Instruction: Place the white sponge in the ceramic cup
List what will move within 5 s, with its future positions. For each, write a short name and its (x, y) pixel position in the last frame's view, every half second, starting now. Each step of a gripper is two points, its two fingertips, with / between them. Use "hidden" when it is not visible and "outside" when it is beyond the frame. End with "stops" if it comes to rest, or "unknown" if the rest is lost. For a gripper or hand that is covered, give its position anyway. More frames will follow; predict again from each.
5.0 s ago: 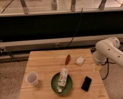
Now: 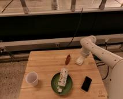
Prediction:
white sponge: (80, 60) (79, 60) (79, 60) (78, 60) (78, 60) (77, 60) (77, 59) (76, 59) (75, 59) (75, 59) (74, 59)
robot's right gripper: (85, 63)/(79, 54) (85, 64)/(78, 55) (84, 64)/(78, 56) (84, 64)/(78, 56) (82, 63)/(79, 58) (81, 60)/(80, 59) (81, 59)/(80, 59) (80, 58)/(80, 58) (80, 58)/(79, 57) (79, 58)/(79, 57) (76, 58)/(76, 57)

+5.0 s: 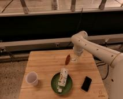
white sponge: (74, 59) (73, 59) (72, 60) (70, 60) (69, 61) (67, 62) (66, 62) (65, 63) (63, 63) (62, 64) (61, 65)
robot's right gripper: (76, 58)/(76, 57) (74, 58)/(74, 58) (71, 59)/(70, 58) (67, 59)/(65, 58) (69, 61)/(65, 59) (68, 61)/(60, 58) (66, 61)/(60, 59) (61, 59)/(58, 58) (55, 60)/(55, 60) (54, 60)/(53, 60) (51, 61)/(50, 61)

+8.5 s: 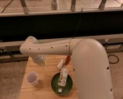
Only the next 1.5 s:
robot's right gripper: (47, 65)/(40, 67) (60, 63)/(47, 64) (65, 63)/(53, 62) (65, 65)/(55, 63)

